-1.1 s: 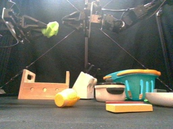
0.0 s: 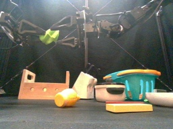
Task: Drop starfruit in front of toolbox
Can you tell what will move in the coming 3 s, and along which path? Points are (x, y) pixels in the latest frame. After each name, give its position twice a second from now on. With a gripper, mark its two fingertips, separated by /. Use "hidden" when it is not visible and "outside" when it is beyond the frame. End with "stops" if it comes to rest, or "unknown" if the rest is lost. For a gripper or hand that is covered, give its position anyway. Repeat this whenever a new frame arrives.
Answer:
green starfruit: (49, 37) (49, 37) (49, 38) (48, 42) (46, 50) (36, 73) (31, 86)
left gripper: (46, 33)/(44, 37) (46, 32)/(44, 37) (46, 33)/(44, 38) (45, 38)/(43, 42) (42, 46)/(40, 49) (34, 69)/(30, 71) (28, 83)/(25, 84)
right gripper: (51, 28)/(56, 42) (46, 28)/(53, 41) (44, 28)/(51, 40) (48, 29)/(55, 41) (52, 31)/(59, 43) (61, 35)/(66, 47) (67, 37)/(69, 49)

